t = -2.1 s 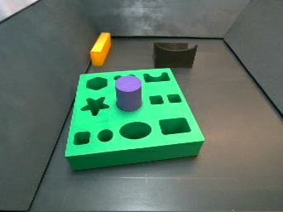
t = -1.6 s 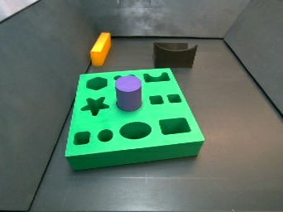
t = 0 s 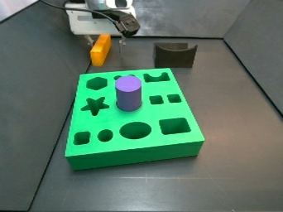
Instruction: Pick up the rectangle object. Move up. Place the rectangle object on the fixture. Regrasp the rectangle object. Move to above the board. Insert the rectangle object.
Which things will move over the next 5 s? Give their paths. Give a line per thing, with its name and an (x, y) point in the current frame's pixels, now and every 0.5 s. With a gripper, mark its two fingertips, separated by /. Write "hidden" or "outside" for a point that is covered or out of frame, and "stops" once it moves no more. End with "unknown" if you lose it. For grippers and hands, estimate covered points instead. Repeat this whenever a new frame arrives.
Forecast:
orange rectangular block: (101, 49) (107, 50) (107, 51) (105, 46) (104, 36) (102, 20) (99, 5) hidden hidden hidden hidden
gripper: (121, 53)/(97, 53) (115, 56)/(104, 56) (114, 57)/(103, 57) (113, 54)/(102, 54) (112, 42)/(101, 42) (111, 28)/(100, 28) (109, 10)/(97, 10) outside outside outside outside

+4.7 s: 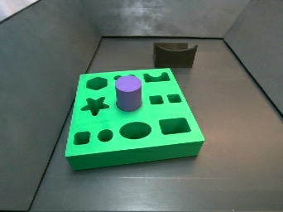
orange rectangular block: hidden hidden (170, 2) (172, 12) (175, 24) (177, 35) (177, 37) stops
gripper: outside outside/(149, 1) (177, 5)/(163, 6) (188, 6)/(174, 7) (184, 31)/(171, 31) (183, 46)/(171, 45) (183, 46)/(171, 45) (194, 36)/(166, 35) (199, 12)/(169, 11) outside outside

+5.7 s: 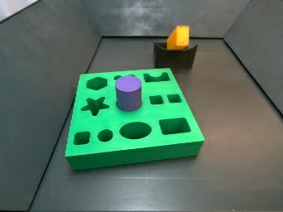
orange rectangular block: (177, 39) (177, 39) (177, 39) (177, 39) (177, 39) (177, 39) (177, 39) (176, 36) (175, 18) (175, 1) hidden
gripper: outside outside outside outside outside (197, 15)/(166, 14) (193, 36)/(165, 36) (185, 40)/(172, 40) (186, 15)/(172, 16) outside outside

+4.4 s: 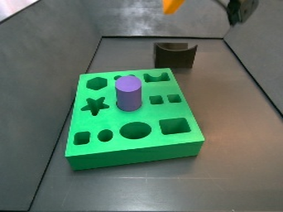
orange rectangular block: (175, 1) hidden hidden hidden (142, 2) (138, 6) (141, 10) (147, 16) (154, 23) (154, 39) (166, 57)
gripper: outside outside outside outside outside outside outside outside outside outside (179, 37)/(158, 26)

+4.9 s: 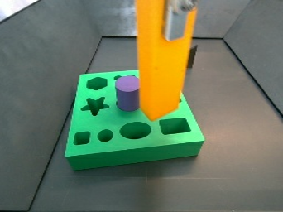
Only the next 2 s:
orange rectangular block: (164, 55) (174, 65) (186, 75) (198, 77) (184, 89)
gripper: (173, 36)/(151, 25) (180, 50)/(165, 37) (189, 63)/(178, 49) (203, 64)/(192, 52) (189, 80)/(180, 67)

